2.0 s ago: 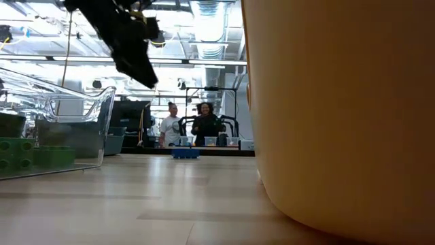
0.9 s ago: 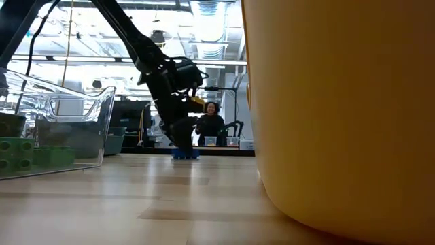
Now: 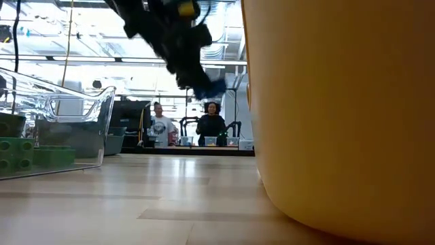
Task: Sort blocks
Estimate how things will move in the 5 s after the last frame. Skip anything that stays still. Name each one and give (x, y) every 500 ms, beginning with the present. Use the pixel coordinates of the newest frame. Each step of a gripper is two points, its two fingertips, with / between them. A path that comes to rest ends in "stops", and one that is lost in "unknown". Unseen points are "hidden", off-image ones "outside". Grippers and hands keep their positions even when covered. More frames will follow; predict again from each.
blue block: (210, 89) (238, 46) hidden hidden hidden hidden hidden hidden hidden hidden hidden
orange plastic bin: (345, 116) (345, 116) (345, 116) (357, 98) (272, 115) (250, 120) stops
robot's left gripper: (212, 98)/(212, 94) (252, 42)/(251, 34) (308, 93)/(310, 88) (312, 103)/(316, 97) (305, 84)/(307, 75) (294, 88)/(295, 80) (252, 32)/(251, 22) (195, 40)/(195, 33) (184, 38)/(185, 31) (183, 39)/(184, 32) (179, 44)/(178, 38)
robot's right gripper: (289, 30)/(293, 32) (296, 22)/(300, 25) (311, 18)/(313, 23) (311, 18)/(313, 23) (311, 13)/(312, 18) (311, 13)/(312, 18) (302, 74)/(303, 77) (298, 133)/(296, 133) (299, 167)/(295, 162) (293, 166)/(291, 163) (329, 118)/(326, 118)

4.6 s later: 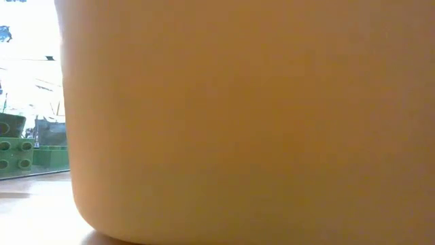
robot's left gripper: (183, 39)/(184, 32) (177, 46)/(176, 40) (176, 47)/(175, 41) (175, 48)/(175, 42) (174, 50)/(174, 43) (175, 48)/(176, 41) (180, 41)/(179, 35) (180, 46)/(178, 42) (160, 49)/(158, 43) (147, 71)/(148, 66) (145, 73)/(146, 68)
robot's right gripper: (296, 164)/(294, 163) (348, 106)/(344, 107) outside outside outside outside outside (363, 35)/(362, 39) (354, 39)/(354, 40) (350, 37)/(350, 37) (342, 45)/(342, 45)

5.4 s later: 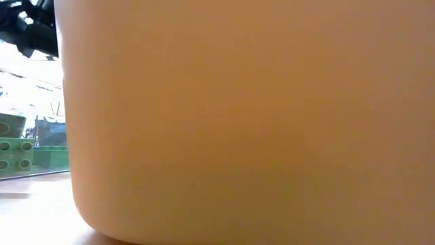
robot's left gripper: (144, 79)/(145, 75) (133, 101)/(133, 96) (113, 99)/(112, 95) (109, 92)/(108, 88) stops
robot's right gripper: (337, 59)/(337, 59) (339, 57)/(339, 57) (340, 66)/(340, 66) (338, 64)/(338, 64) (337, 76)/(337, 76) stops

